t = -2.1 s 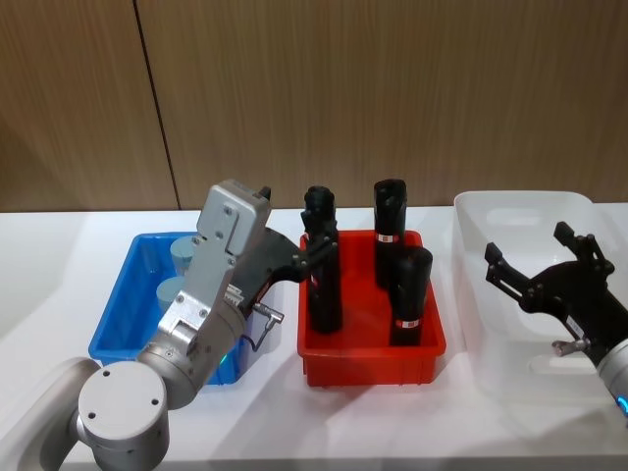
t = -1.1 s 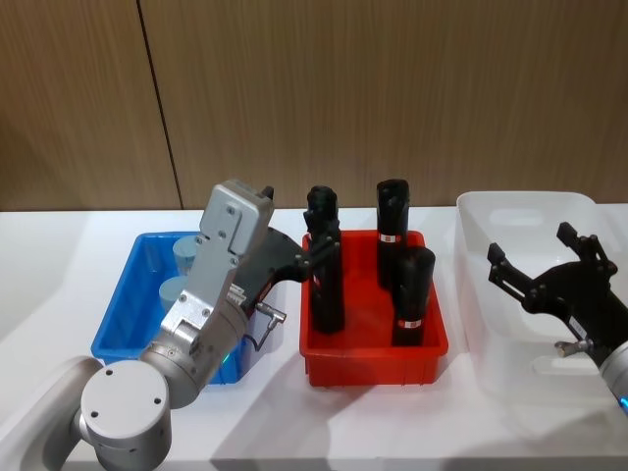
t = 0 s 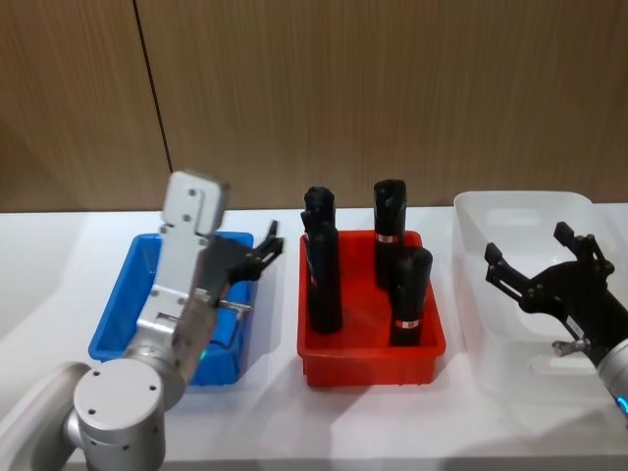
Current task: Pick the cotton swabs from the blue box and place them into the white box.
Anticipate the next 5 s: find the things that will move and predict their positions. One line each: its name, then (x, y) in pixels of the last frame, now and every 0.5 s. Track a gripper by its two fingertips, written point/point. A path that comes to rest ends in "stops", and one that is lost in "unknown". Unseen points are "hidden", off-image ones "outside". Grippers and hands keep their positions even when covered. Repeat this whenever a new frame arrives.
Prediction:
cotton swab jar with blue lid: hidden (180, 309) (180, 309) (180, 309) (180, 309) (180, 309) (180, 309) (182, 298) (185, 285) (198, 264) (231, 248)
robot's left gripper: (207, 210)/(272, 227) (148, 244)/(214, 248) (127, 283)/(190, 281) (133, 290)/(193, 289) (140, 289)/(198, 290) (144, 291)/(200, 292) (154, 294)/(208, 294) (164, 296)/(204, 297) (166, 283)/(202, 284) (178, 247)/(215, 252) (215, 219)/(252, 230)

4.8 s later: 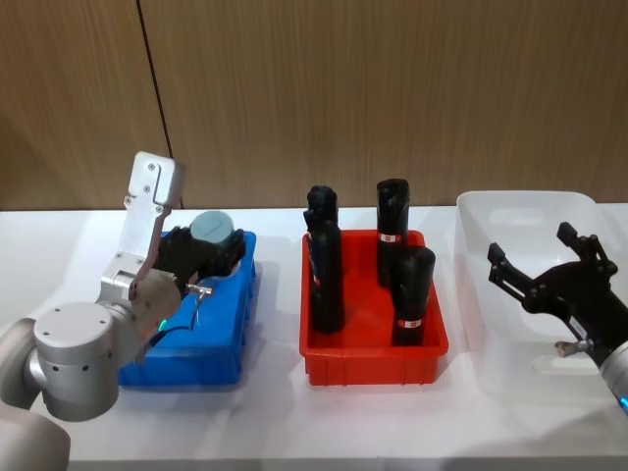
cotton swab jar with blue lid: (214, 245) (257, 251) (299, 257) (328, 264) (337, 274) (345, 285) stops
robot's left gripper: (198, 228)/(235, 236) (240, 215)/(276, 229) (288, 223)/(321, 242) (331, 242)/(359, 266) (341, 254)/(367, 280) stops
robot's right gripper: (493, 250)/(559, 230) (493, 250)/(559, 230) (493, 250)/(559, 230) (493, 250)/(559, 230) (493, 250)/(559, 230) (491, 251)/(558, 230) (463, 261)/(525, 233) (427, 287)/(480, 250) (401, 321)/(444, 277) (384, 331)/(422, 286) (370, 330)/(407, 286)

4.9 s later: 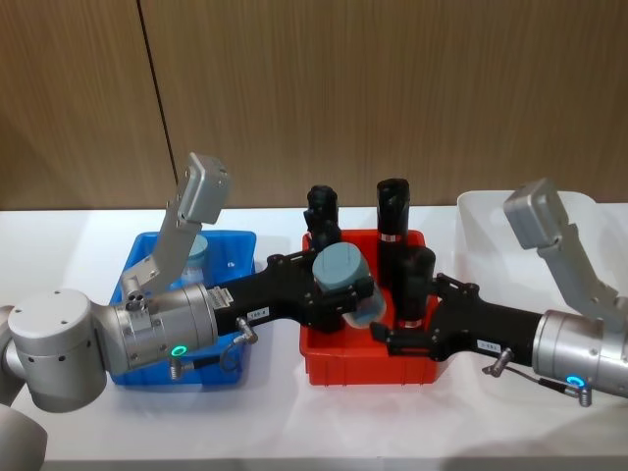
cotton swab jar with blue lid: (348, 286) (347, 286) (346, 286) (345, 286) (343, 287) (340, 288) (340, 287) (354, 283) (383, 277) (423, 263) (467, 245)
robot's right gripper: (373, 330)/(410, 285) (360, 330)/(396, 286) (349, 328)/(385, 283) (339, 328)/(374, 283) (330, 328)/(365, 282) (329, 319)/(353, 288) (329, 315)/(351, 286) (340, 311)/(362, 283) (366, 303)/(390, 278) (406, 285)/(432, 263) (452, 258)/(479, 239)

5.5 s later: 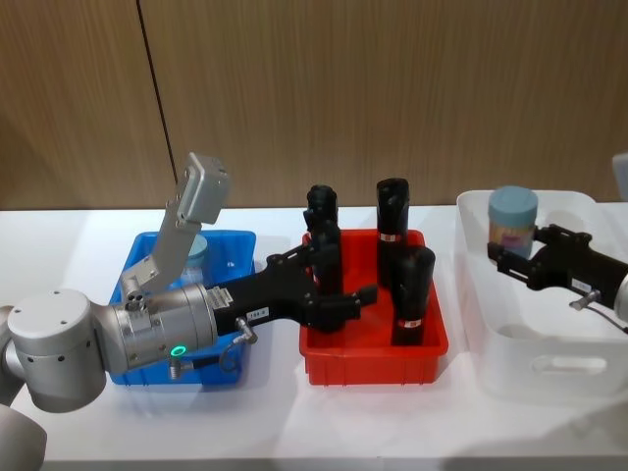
cotton swab jar with blue lid: (511, 227) (527, 288) (538, 346) stops
robot's left gripper: (336, 252)/(373, 291) (336, 252)/(373, 291) (336, 252)/(373, 291) (334, 251)/(373, 291) (324, 242)/(368, 281) (308, 228)/(359, 266) (291, 212)/(347, 247) (273, 196)/(334, 229) (268, 193)/(331, 224) stops
robot's right gripper: (491, 248)/(520, 230) (514, 257)/(549, 238) (514, 264)/(562, 239) (512, 263)/(560, 237) (495, 262)/(548, 236) (488, 257)/(549, 233) (493, 250)/(559, 230) stops

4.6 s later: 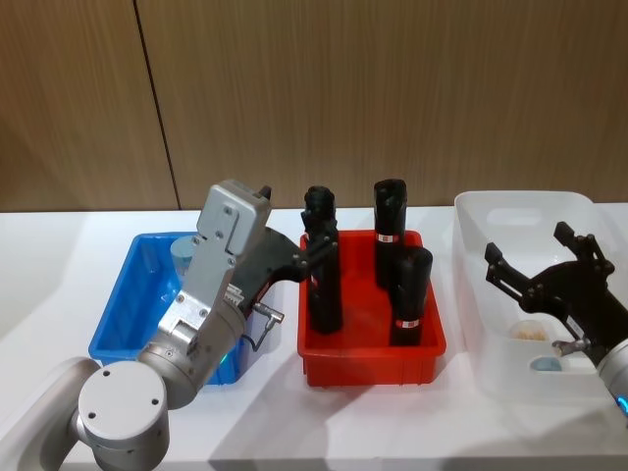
black folded umbrella: (409, 297) (409, 297) (409, 297) (409, 297) (409, 297) (409, 297) (409, 297) (409, 297) (410, 295) (414, 284) (436, 247)
robot's right gripper: (493, 250)/(559, 231) (488, 254)/(553, 233) (465, 267)/(525, 243) (441, 280)/(494, 256) (424, 286)/(473, 261) (410, 284)/(457, 258) (397, 282)/(442, 257) (386, 282)/(429, 257) (390, 276)/(416, 261) (393, 264)/(418, 250) (415, 225)/(441, 210)

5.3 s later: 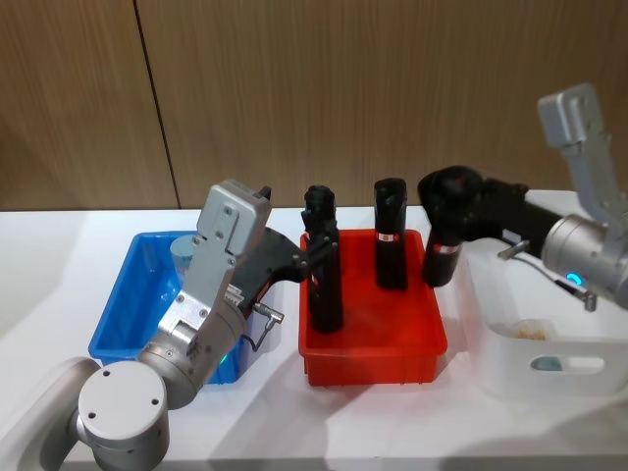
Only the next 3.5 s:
black folded umbrella: (448, 225) (499, 184) (531, 192) (546, 267) (542, 277) (538, 281) stops
robot's right gripper: (437, 197)/(465, 182) (485, 158)/(515, 144) (519, 168)/(549, 154) (518, 197)/(562, 178) (514, 208)/(568, 184) (510, 214)/(565, 190) (499, 229)/(558, 205) (493, 242)/(556, 220)

